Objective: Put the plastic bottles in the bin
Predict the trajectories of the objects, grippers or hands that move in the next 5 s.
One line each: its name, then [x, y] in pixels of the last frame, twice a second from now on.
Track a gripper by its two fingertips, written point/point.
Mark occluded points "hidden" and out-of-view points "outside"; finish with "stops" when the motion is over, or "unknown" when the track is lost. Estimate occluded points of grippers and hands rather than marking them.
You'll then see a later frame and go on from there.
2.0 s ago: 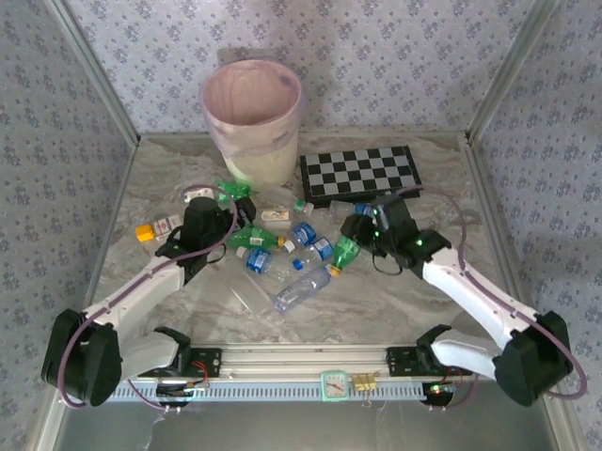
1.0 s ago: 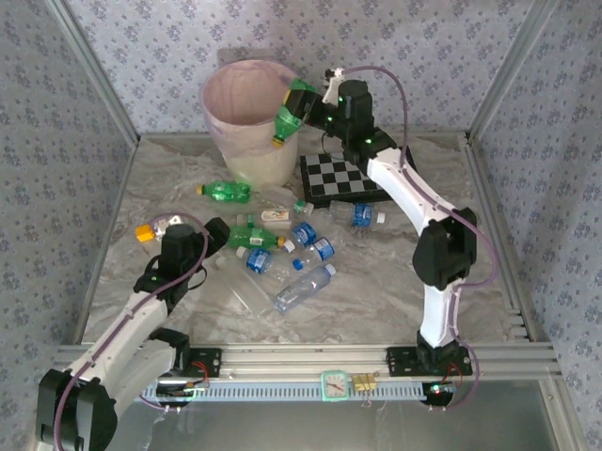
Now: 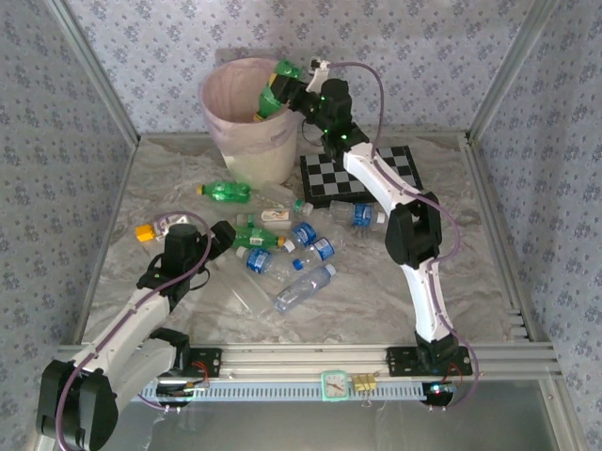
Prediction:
green bottle with yellow cap: [226, 192] [226, 192] [226, 192] [226, 192] [226, 192] [226, 192] [225, 195] [224, 197] [218, 200] [200, 182] [203, 151]
robot's left gripper: [205, 246]/[228, 228] [204, 246]/[228, 228] [201, 231]/[226, 213] [201, 208]/[225, 186] [202, 209]/[217, 182] [209, 205]/[221, 177] [211, 208]/[220, 183] [211, 208]/[217, 191] [204, 212]/[211, 195] [174, 184]/[186, 168] [170, 114]/[185, 102]
robot's right gripper: [273, 77]/[284, 81] [263, 78]/[285, 82] [278, 86]/[305, 89] [317, 144]/[348, 143] [339, 196]/[371, 196] [349, 201]/[382, 202] [352, 202]/[385, 203] [352, 202]/[386, 203] [352, 201]/[385, 203] [348, 202]/[380, 204] [345, 204]/[377, 205]

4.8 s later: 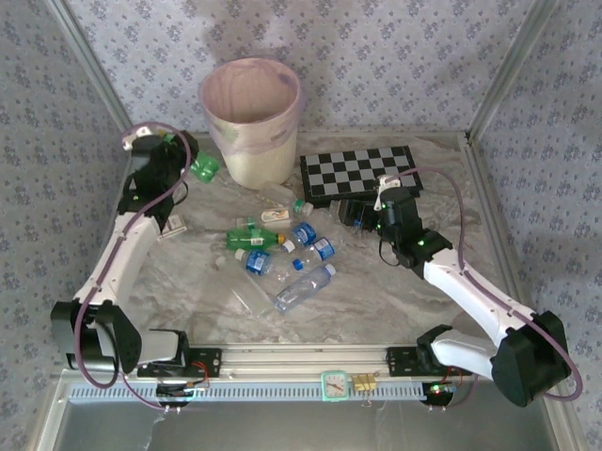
green bottle with yellow cap: [195, 161] [216, 137] [238, 113] [251, 103] [252, 113] [252, 119] hidden hidden hidden hidden hidden
robot's left gripper: [171, 151]/[186, 138] [182, 83]/[199, 72] [218, 67]/[237, 61] [243, 95]/[262, 94] [237, 92]/[266, 90] [230, 93]/[265, 92] [213, 195]/[240, 181] [235, 228]/[260, 212] [248, 216]/[273, 201] [249, 213]/[273, 198] [254, 211]/[278, 196]
robot's right gripper: [345, 203]/[377, 205] [344, 204]/[376, 206] [346, 204]/[379, 205] [346, 207]/[379, 208] [348, 208]/[382, 209] [355, 210]/[388, 211] [344, 198]/[373, 195] [337, 209]/[365, 204] [342, 231]/[370, 226] [345, 234]/[369, 229] [349, 229]/[366, 226]

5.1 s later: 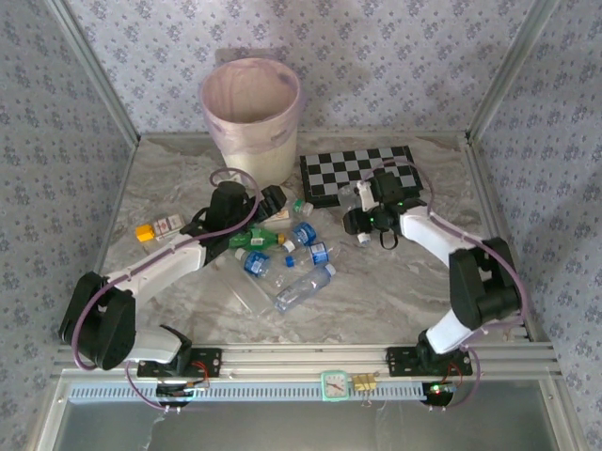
blue-label bottle with white cap: [354, 214] [313, 195] [295, 199] [278, 191] [261, 175] [241, 109] [236, 86] [248, 103] [250, 122] stops
robot's left gripper: [257, 209]/[281, 194] [279, 194]/[300, 183] [280, 192]/[299, 181] [277, 190]/[290, 183] [247, 159]/[260, 152] [225, 90]/[242, 85] [220, 64]/[238, 60] [233, 85]/[252, 82] [230, 84]/[262, 78] [213, 114]/[244, 110] [236, 202]/[262, 192]
robot's right gripper: [348, 224]/[365, 221] [310, 210]/[323, 206] [287, 217]/[299, 211] [281, 219]/[294, 211] [276, 216]/[296, 203] [296, 213]/[323, 205] [319, 212]/[347, 209] [320, 214]/[349, 212] [319, 219]/[348, 219] [317, 252]/[347, 259] [315, 269]/[341, 284]

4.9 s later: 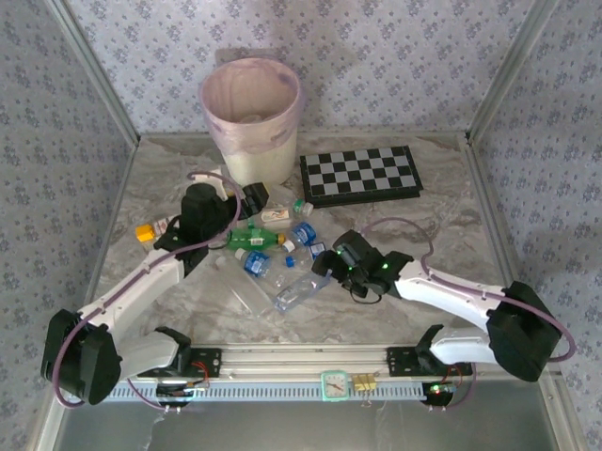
clear bluish unlabelled bottle: [304, 288] [304, 289] [304, 291] [304, 284] [315, 260] [321, 232] [319, 222] [318, 214] [299, 147] [267, 85] [249, 79]
robot's left gripper: [236, 194]/[262, 186] [226, 211]/[251, 200] [212, 219]/[239, 206] [221, 220]/[248, 209] [258, 212]/[281, 209] [297, 229]/[315, 235] [312, 239]/[324, 243] [314, 239]/[322, 242] [297, 179]/[307, 183] [248, 82]/[262, 83] [240, 107]/[256, 106]
robot's right gripper: [318, 268]/[345, 282] [312, 266]/[333, 282] [313, 270]/[330, 285] [316, 269]/[329, 279] [321, 236]/[335, 241] [336, 206]/[349, 210] [333, 202]/[345, 206] [332, 197]/[352, 205] [359, 188]/[385, 201] [357, 211]/[381, 226] [357, 212]/[382, 226]

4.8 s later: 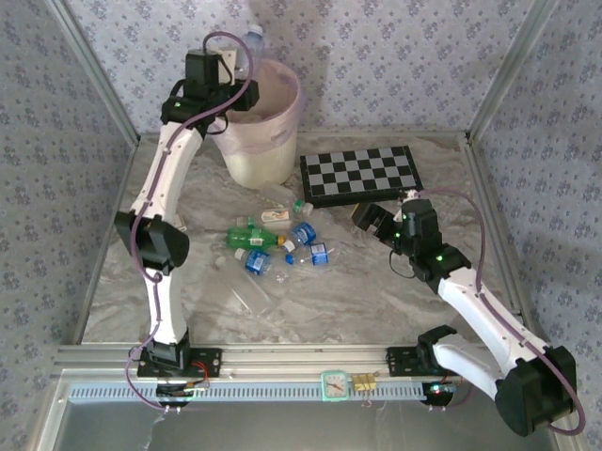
clear bluish unlabelled bottle: [247, 65] [250, 101] [252, 121] stops
blue-label bottle with blue cap: [315, 255] [315, 255] [315, 255] [315, 255] [315, 256] [315, 260] [314, 264] [313, 266] [306, 243] [299, 219] [291, 211]
robot's left gripper: [239, 89]/[253, 89] [234, 108]/[262, 106] [229, 111]/[261, 108] [240, 214]/[266, 202] [237, 227]/[263, 212] [239, 227]/[265, 212] [240, 222]/[266, 207] [240, 222]/[266, 207] [241, 218]/[267, 202] [261, 198]/[282, 185] [277, 200]/[298, 189]
robot's right gripper: [357, 211]/[382, 225] [357, 212]/[382, 226] [338, 218]/[365, 225] [304, 223]/[332, 220] [296, 243]/[324, 236] [306, 261]/[333, 246] [311, 275]/[332, 259] [314, 280]/[327, 268] [305, 263]/[316, 253] [294, 229]/[304, 223] [284, 225]/[294, 218]

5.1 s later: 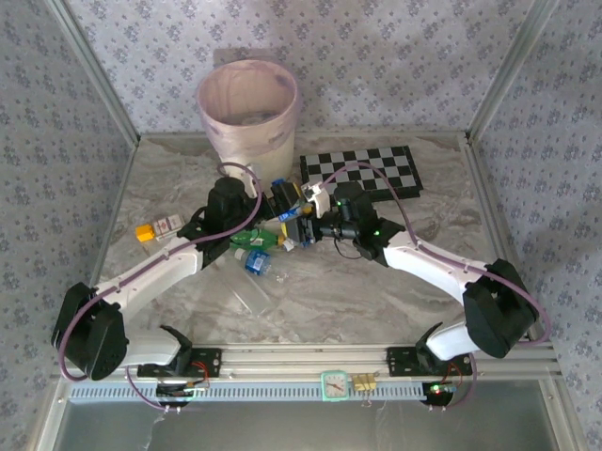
blue-label bottle with blue cap: [290, 210] [273, 179] [257, 148] [233, 86] [239, 92] [245, 113] [258, 119] stops
robot's left gripper: [279, 199]/[297, 190] [280, 196]/[292, 190] [248, 129]/[261, 125] [222, 67]/[237, 63] [230, 83]/[250, 78] [228, 86]/[257, 79] [219, 130]/[250, 124] [235, 211]/[263, 203] [233, 224]/[259, 212] stops
robot's right gripper: [283, 225]/[293, 218] [276, 224]/[290, 214] [276, 217]/[299, 201] [294, 229]/[320, 216] [303, 229]/[331, 217] [310, 225]/[340, 217] [323, 219]/[354, 223] [316, 211]/[342, 223] [315, 212]/[338, 227] [318, 214]/[337, 228] [324, 215]/[341, 226]

